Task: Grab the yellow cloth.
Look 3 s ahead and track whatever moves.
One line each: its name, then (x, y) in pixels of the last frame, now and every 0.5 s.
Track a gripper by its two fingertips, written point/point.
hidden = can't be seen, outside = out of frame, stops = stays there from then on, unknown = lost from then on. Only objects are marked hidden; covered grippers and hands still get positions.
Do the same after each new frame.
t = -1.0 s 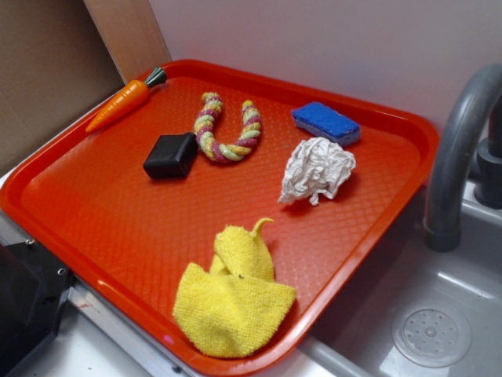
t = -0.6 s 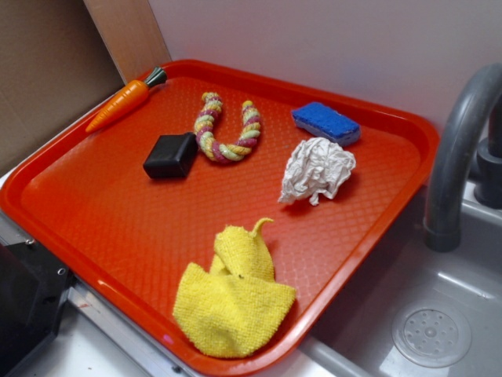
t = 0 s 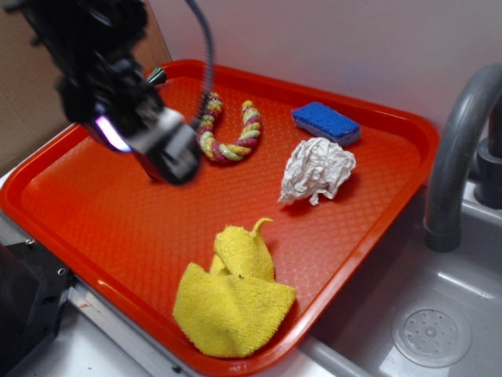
yellow cloth: (234, 295) (234, 295) (234, 295) (230, 292) (209, 277) (189, 261) (175, 236)
robot's right gripper: (136, 150)/(177, 174) (241, 277)/(275, 338) (231, 236)/(241, 300) (231, 235)/(241, 301) (244, 282)/(255, 331) (203, 254)/(208, 282) (182, 226)/(189, 247)

